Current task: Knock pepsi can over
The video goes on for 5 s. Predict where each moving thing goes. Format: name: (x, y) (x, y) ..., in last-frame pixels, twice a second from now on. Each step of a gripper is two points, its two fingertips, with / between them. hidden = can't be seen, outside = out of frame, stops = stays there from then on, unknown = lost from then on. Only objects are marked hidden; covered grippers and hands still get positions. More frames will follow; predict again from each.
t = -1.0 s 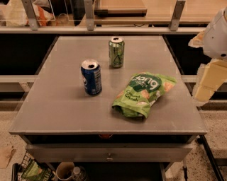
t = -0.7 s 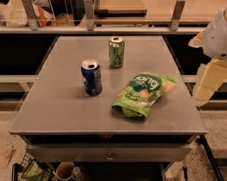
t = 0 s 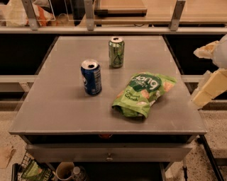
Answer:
white robot gripper with yellow fingers: (191, 106)/(194, 53) (183, 110)/(189, 61) (175, 110)/(178, 62) (171, 109)/(177, 60) (155, 103)/(167, 54) (131, 96)/(149, 49) (102, 94)/(122, 48) (101, 95)/(120, 49) (94, 96)/(113, 51) (88, 99)/(107, 57) (81, 100)/(103, 63)

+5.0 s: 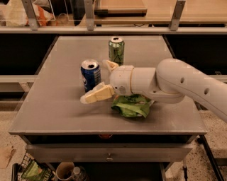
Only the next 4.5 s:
blue pepsi can: (92, 77) (92, 77) (90, 74) (86, 67) (78, 54) (75, 55) (82, 62) (88, 71) (88, 83) (90, 89)
white robot gripper with yellow fingers: (81, 100)/(103, 63) (77, 97)/(97, 63) (74, 85)/(90, 60) (72, 74)/(82, 54) (66, 64)/(71, 43) (70, 69)/(65, 45) (81, 76)/(70, 52) (88, 86)/(74, 63) (88, 99)/(74, 76) (90, 105)/(75, 82)

